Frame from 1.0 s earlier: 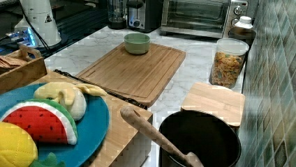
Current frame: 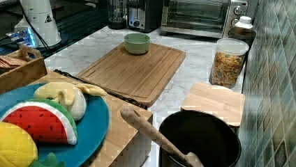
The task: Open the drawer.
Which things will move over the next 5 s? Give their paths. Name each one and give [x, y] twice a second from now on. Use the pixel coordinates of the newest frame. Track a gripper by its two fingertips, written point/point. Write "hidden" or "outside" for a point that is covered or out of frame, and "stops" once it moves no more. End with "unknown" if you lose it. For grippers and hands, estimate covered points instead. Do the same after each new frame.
wooden drawer with black handle: [77, 121] [77, 121] [77, 121] [77, 121] [77, 121] [77, 121] [77, 121] [77, 121] [77, 121] [82, 115] [88, 109]
black robot gripper: outside [127, 21]/[155, 14] [110, 44]/[138, 36] [93, 67]/[120, 58] [87, 79]/[117, 69] [90, 84]/[119, 74] [90, 90]/[119, 81] [90, 97]/[120, 87] [94, 100]/[123, 91] [102, 96]/[130, 88] [109, 92]/[137, 84]

